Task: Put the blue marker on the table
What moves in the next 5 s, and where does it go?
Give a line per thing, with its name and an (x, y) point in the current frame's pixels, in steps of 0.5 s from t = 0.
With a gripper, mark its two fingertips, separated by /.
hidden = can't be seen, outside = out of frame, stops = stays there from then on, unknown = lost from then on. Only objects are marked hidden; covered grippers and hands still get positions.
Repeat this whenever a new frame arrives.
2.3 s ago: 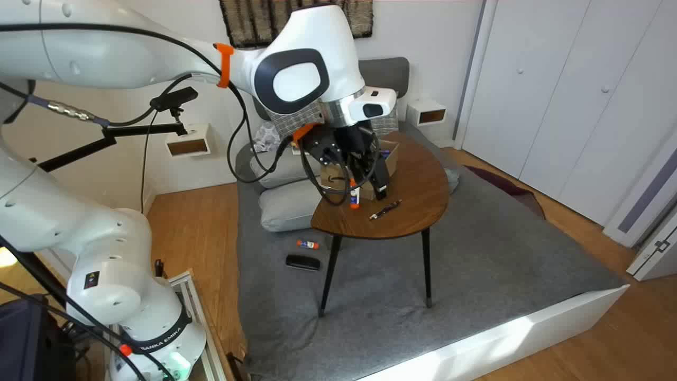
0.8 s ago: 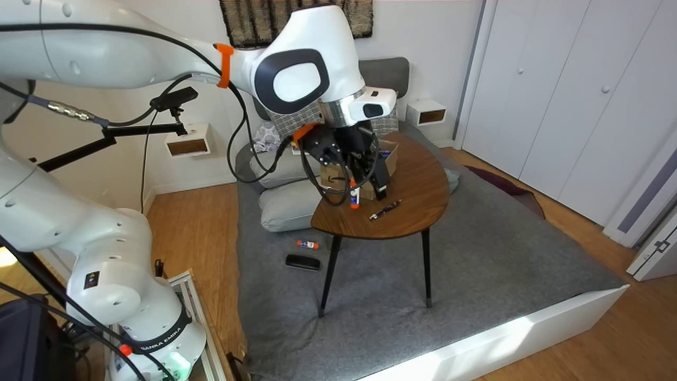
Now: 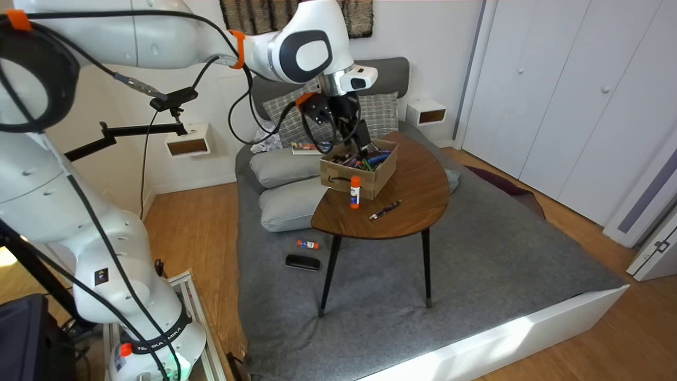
blue marker: (378, 158) (378, 158) (378, 158) (378, 158) (378, 158) (377, 158) (376, 158) (373, 150) (370, 139) (366, 129) (372, 130)
gripper: (365, 157)/(350, 146) (364, 143)/(350, 134) (367, 142)/(354, 132) (368, 152)/(355, 142) (378, 161)/(365, 150) (382, 161)/(370, 150) (381, 162)/(373, 155) (381, 161)/(376, 157) (375, 154)/(373, 151) (363, 131)/(361, 127) (375, 130)/(374, 124)

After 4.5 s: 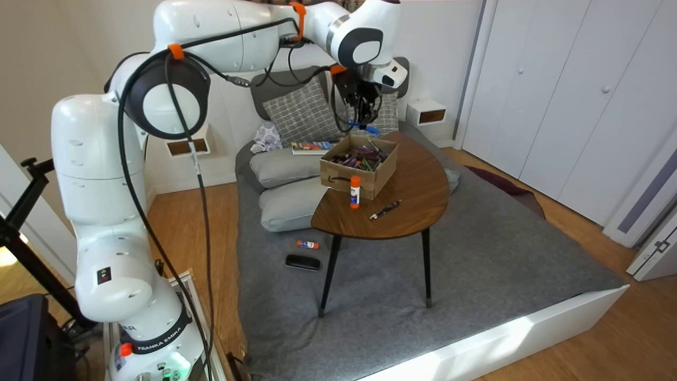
blue marker: (366, 128) (373, 130) (379, 132) (381, 136) (383, 150) (385, 161) (386, 171) (387, 180) (388, 184) (389, 187) (395, 192)
gripper: (363, 130)/(361, 126) (376, 130)/(375, 125) (376, 131)/(376, 126) (378, 140)/(379, 134) (381, 152)/(384, 147) (383, 164)/(386, 160) (384, 174)/(388, 170) (385, 182)/(389, 179) (386, 186)/(389, 183) (385, 188)/(391, 182) (385, 187)/(399, 173)

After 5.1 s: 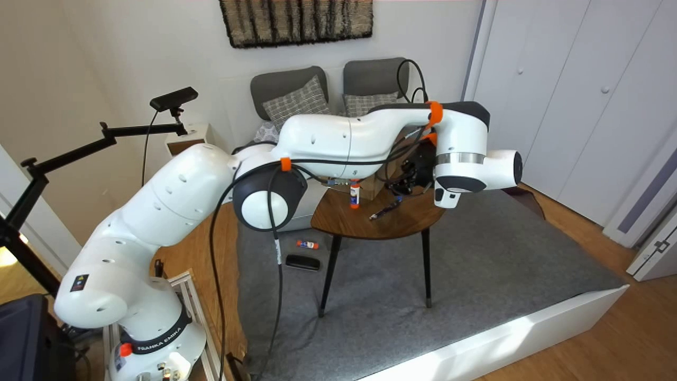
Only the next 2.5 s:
blue marker: (399, 196) (418, 211) (445, 231) (475, 341) hidden hidden
gripper: (386, 188)/(401, 172) (384, 190)/(398, 174) (395, 199)/(406, 182) (413, 191)/(417, 172) (422, 164)/(418, 146) (425, 121)/(411, 109)

